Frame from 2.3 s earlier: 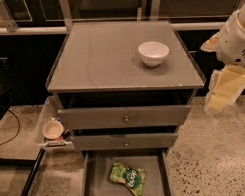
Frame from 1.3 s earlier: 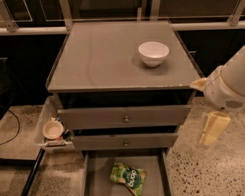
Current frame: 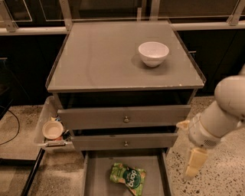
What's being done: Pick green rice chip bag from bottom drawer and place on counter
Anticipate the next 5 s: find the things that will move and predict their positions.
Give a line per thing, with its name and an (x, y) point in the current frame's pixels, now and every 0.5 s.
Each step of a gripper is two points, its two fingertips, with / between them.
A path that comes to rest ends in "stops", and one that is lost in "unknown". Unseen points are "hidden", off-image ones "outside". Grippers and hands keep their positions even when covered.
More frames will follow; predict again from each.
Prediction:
robot gripper: (176, 125)/(186, 178) (170, 139)/(176, 189) (165, 148)/(170, 194) (163, 151)/(168, 194) (161, 156)/(162, 194) (158, 160)/(155, 194) (155, 163)/(151, 194) (151, 160)/(147, 193) (147, 156)/(144, 189) (143, 154)/(141, 188) (140, 155)/(138, 189)

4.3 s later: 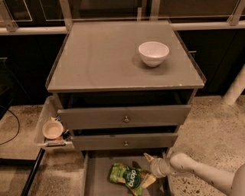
green rice chip bag: (129, 177) (129, 177) (129, 177) (129, 177) (129, 177) (128, 176) (127, 175) (127, 175) (127, 175) (129, 172) (135, 168)
robot gripper: (144, 154)/(142, 187) (141, 155)/(139, 188) (138, 158)/(135, 191) (134, 160)/(131, 192) (131, 161)/(128, 193) (129, 165)/(126, 187) (128, 167)/(126, 183) (128, 168)/(126, 181) (128, 168)/(126, 181) (130, 166)/(130, 179) (136, 162)/(136, 176)

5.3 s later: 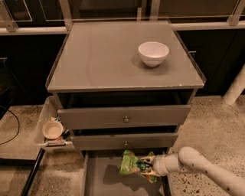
green rice chip bag: (139, 165) (140, 164) (139, 164) (139, 162) (140, 154) (149, 138) (154, 126) (151, 125) (141, 121) (124, 105) (115, 83)
robot gripper: (140, 159)/(140, 173) (140, 158)/(141, 171) (139, 157)/(140, 171) (138, 155)/(141, 169) (137, 149)/(142, 162) (147, 131)/(152, 146) (154, 119)/(158, 136) (150, 118)/(154, 134) (140, 114)/(145, 130) (123, 96)/(131, 114) (116, 73)/(123, 91)

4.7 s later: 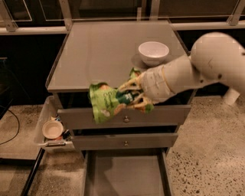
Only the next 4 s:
green rice chip bag: (119, 98) (113, 75) (108, 63) (104, 56) (100, 50) (99, 51) (101, 51) (104, 53) (104, 57)
robot gripper: (119, 89)/(126, 107) (114, 65)/(121, 84) (110, 53)/(116, 72) (106, 48)/(111, 66) (103, 42)/(106, 60) (101, 43)/(103, 60) (103, 44)/(105, 60) (106, 45)/(107, 61) (106, 47)/(107, 64)

